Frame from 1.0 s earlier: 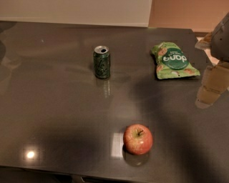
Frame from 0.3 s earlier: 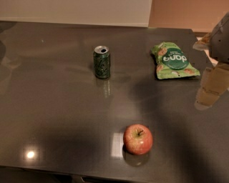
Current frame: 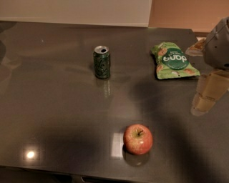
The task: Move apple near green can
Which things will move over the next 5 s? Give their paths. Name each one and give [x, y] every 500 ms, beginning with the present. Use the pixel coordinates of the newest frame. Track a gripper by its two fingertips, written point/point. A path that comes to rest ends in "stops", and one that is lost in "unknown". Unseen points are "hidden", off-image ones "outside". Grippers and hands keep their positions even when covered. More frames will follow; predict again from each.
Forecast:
red apple: [138, 139] [138, 139] [138, 139] [138, 139] [138, 139] [138, 139] [138, 139] [137, 128] [132, 107] [124, 89] [117, 78]
robot gripper: [186, 53]/[196, 113] [167, 67]/[184, 130] [152, 83]/[173, 149] [140, 96]/[164, 164] [135, 105]/[158, 174] [133, 111]/[151, 172] [133, 122]/[141, 158] [133, 112]/[139, 146] [130, 93]/[132, 122] [124, 78]/[124, 102] [120, 68]/[116, 89]

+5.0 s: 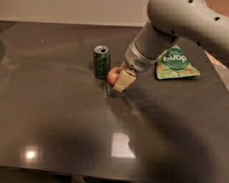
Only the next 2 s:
red apple: [117, 78] [116, 74] [115, 72] [116, 73] [117, 73]
robot gripper: [120, 68]/[116, 89] [117, 65]/[113, 85] [117, 65]/[112, 83] [117, 64]/[112, 84] [117, 61]/[111, 87]

